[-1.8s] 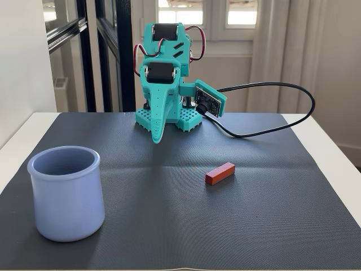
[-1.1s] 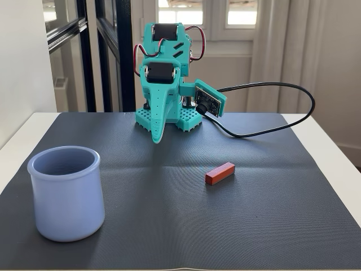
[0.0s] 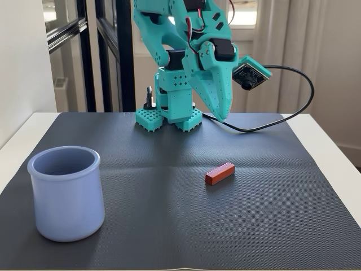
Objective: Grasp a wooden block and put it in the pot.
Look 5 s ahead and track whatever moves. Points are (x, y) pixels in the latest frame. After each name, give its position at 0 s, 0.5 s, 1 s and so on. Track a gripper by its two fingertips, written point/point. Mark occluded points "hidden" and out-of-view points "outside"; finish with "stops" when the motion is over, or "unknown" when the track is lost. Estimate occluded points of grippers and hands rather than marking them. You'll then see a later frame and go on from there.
gripper: (226, 121)/(226, 120) (251, 133)/(251, 133) (259, 133)/(260, 133) (229, 147)/(245, 149) (230, 157)/(247, 161) (220, 163)/(235, 168) (223, 166)/(238, 171) (220, 166)/(231, 171) (220, 167)/(231, 172) (224, 167)/(231, 170) (226, 169)/(232, 171)

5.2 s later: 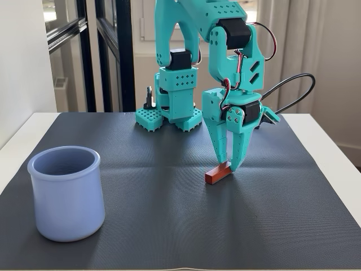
red-brown wooden block: (218, 173) (191, 140) (164, 108) (134, 95) (101, 111) (68, 127) (48, 138) (49, 143) hidden hidden hidden
gripper: (227, 168)/(232, 170) (231, 145)/(236, 145) (206, 112)/(209, 110) (142, 87)/(143, 84) (134, 112)/(134, 109) (90, 136)/(88, 134) (56, 141)/(52, 139) (71, 145)/(68, 143) (73, 146)/(70, 144) (123, 131)/(123, 131) (161, 130)/(161, 129)

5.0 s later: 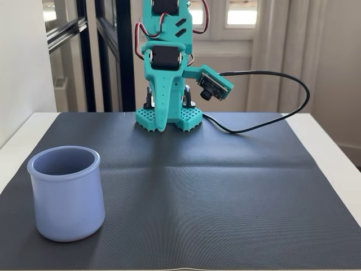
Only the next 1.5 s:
gripper: (161, 130)/(161, 129) (164, 144)/(164, 144) (164, 141)/(163, 141) (164, 141)/(163, 141)

